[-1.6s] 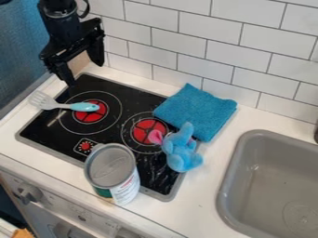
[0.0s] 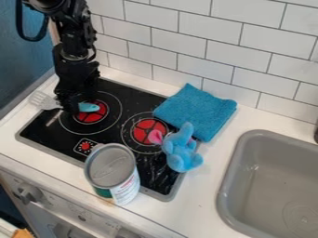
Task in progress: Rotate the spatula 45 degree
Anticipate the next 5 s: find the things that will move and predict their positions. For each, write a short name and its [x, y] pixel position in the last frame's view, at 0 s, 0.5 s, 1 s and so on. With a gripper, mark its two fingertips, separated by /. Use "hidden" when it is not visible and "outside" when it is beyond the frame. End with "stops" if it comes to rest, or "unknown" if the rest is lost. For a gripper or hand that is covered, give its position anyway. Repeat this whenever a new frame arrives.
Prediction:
spatula with light blue handle: [63, 104] [69, 99] [63, 95] [58, 85] [73, 96] stops
black robot gripper: [75, 115]/[90, 97] [80, 110]/[90, 99] [72, 109]/[84, 100] [62, 103]/[77, 96] [64, 109]/[79, 110] [58, 109]/[72, 114] [55, 110]/[73, 113] [50, 103]/[77, 107] [46, 83]/[75, 87] [41, 81]/[70, 85] [41, 81]/[70, 85]

